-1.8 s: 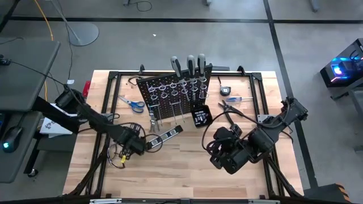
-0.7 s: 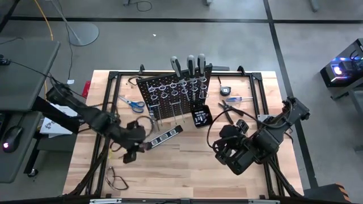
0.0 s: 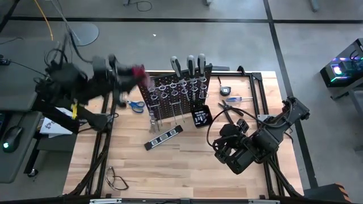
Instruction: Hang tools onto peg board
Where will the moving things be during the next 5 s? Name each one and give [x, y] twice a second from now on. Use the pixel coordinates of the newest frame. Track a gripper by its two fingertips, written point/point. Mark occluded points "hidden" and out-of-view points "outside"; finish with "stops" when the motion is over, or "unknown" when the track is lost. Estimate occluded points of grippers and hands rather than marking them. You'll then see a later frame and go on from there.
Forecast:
red-handled screwdriver: [146, 81] [161, 67] [157, 64] [159, 68] [163, 74] [166, 80] [170, 87] stops
robot's left gripper: [145, 68]/[146, 73] [157, 52]/[158, 57] [147, 47]/[149, 52] [153, 50]/[155, 54] [161, 60]/[162, 63] [163, 60]/[165, 65] [150, 53]/[152, 64] [140, 79]/[142, 89] [142, 110]/[143, 116] [140, 109]/[141, 114] [139, 103]/[141, 106]
robot's right gripper: [215, 140]/[221, 132] [214, 138]/[220, 130] [214, 138]/[220, 130] [214, 138]/[220, 130] [213, 137]/[220, 129] [213, 137]/[219, 129] [210, 130]/[217, 122] [210, 120]/[218, 114] [228, 144]/[236, 140] [237, 102]/[243, 107] [235, 97]/[239, 103]

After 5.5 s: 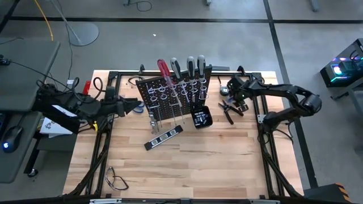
blue-handled screwdriver: [239, 99] hidden hidden [232, 56] [199, 90] [181, 128] [170, 141] [168, 144] stops
black pliers: [230, 112] [230, 112] [233, 120] stops
robot's left gripper: [138, 99]/[141, 101] [136, 97]/[140, 100] [129, 85]/[131, 89] [130, 88]/[129, 95] [149, 116]/[143, 113] [167, 138]/[158, 126] [177, 143]/[170, 135] [177, 145]/[169, 141] [178, 141]/[173, 136] [176, 140]/[174, 139] [175, 141]/[173, 140]
robot's right gripper: [230, 97]/[233, 103] [232, 102]/[234, 103] [235, 89]/[237, 90] [235, 53]/[236, 52] [197, 94]/[198, 91] [189, 123]/[189, 121] [173, 131]/[172, 130] [174, 133]/[173, 132] [173, 134]/[172, 133] [173, 132]/[172, 130] [172, 130]/[171, 128]

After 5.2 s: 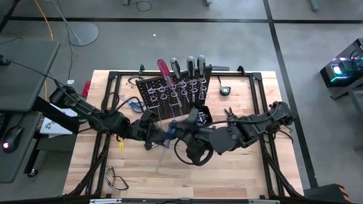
blue-handled screwdriver: [166, 144] [154, 127] [141, 110] [133, 77] [154, 72] [161, 74] [163, 80] [164, 87] [162, 84] stops
robot's left gripper: [174, 140]/[171, 139] [167, 128]/[165, 127] [148, 104]/[145, 104] [132, 68]/[131, 70] [156, 60]/[158, 63] [160, 59]/[163, 61] [163, 67]/[166, 69] [157, 71]/[165, 77] [130, 87]/[138, 95] [127, 100]/[133, 110] [139, 124]/[138, 135]
robot's right gripper: [171, 129]/[169, 122] [171, 122]/[171, 114] [176, 115]/[176, 107] [189, 104]/[193, 94] [192, 100]/[197, 90] [192, 99]/[197, 90] [193, 100]/[198, 90] [193, 101]/[198, 91] [200, 101]/[206, 92] [208, 98]/[215, 90] [207, 125]/[212, 117]

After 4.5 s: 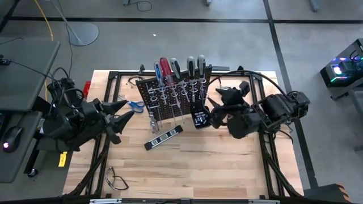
robot's left gripper: [127, 100]/[133, 110] [139, 124]/[138, 135] [141, 127]/[146, 134] [142, 112]/[142, 112] [136, 119]/[136, 119] [132, 132]/[132, 132] [135, 153]/[135, 153] [145, 164]/[145, 164] [145, 152]/[146, 153] [146, 143]/[151, 151] [147, 138]/[153, 148]
robot's right gripper: [208, 98]/[215, 90] [207, 125]/[212, 117] [212, 148]/[217, 142] [210, 155]/[210, 155] [208, 154]/[208, 154] stops

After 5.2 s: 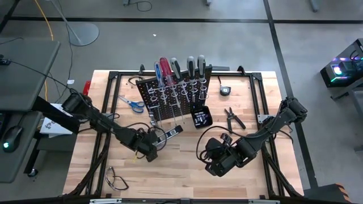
black and silver spirit level: [163, 138] [163, 142] [159, 148] [158, 156] [153, 146] [145, 151] [140, 151] [141, 143] [141, 134] [143, 136] [146, 139]
robot's left gripper: [150, 141]/[155, 151] [149, 145]/[152, 149] [145, 154]/[148, 159] [142, 160]/[144, 166] [137, 144]/[139, 152] [135, 151]/[136, 159] [125, 145]/[127, 152] [134, 138]/[135, 145] [126, 133]/[128, 140] [127, 132]/[129, 139] [126, 137]/[128, 144]
robot's right gripper: [207, 153]/[207, 153] [208, 153]/[208, 153] [208, 153]/[208, 153] [208, 152]/[208, 152] [207, 151]/[207, 151] [206, 148]/[206, 148] [206, 149]/[206, 149] [206, 148]/[206, 148] [205, 147]/[205, 147] [204, 145]/[204, 145] [184, 151]/[184, 151]

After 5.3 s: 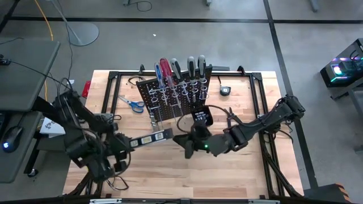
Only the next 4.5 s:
black and silver spirit level: [147, 140] [153, 133] [159, 126] [165, 128] [169, 131] [174, 135] [178, 141] [181, 145] [176, 143] [159, 142]
robot's left gripper: [133, 140]/[134, 147] [142, 134]/[145, 141] [148, 134]/[152, 140] [155, 138]/[159, 144] [159, 141]/[163, 147] [155, 146]/[160, 158] [163, 146]/[167, 161] [178, 145]/[180, 161] [179, 148]/[179, 150] [155, 151]/[156, 153]
robot's right gripper: [173, 139]/[174, 138] [172, 129]/[177, 128] [168, 124]/[173, 123] [168, 122]/[173, 120] [171, 121]/[173, 121] [174, 137]/[175, 136] [173, 143]/[173, 141] [172, 145]/[172, 143] [172, 143]/[171, 138] [187, 138]/[185, 127]

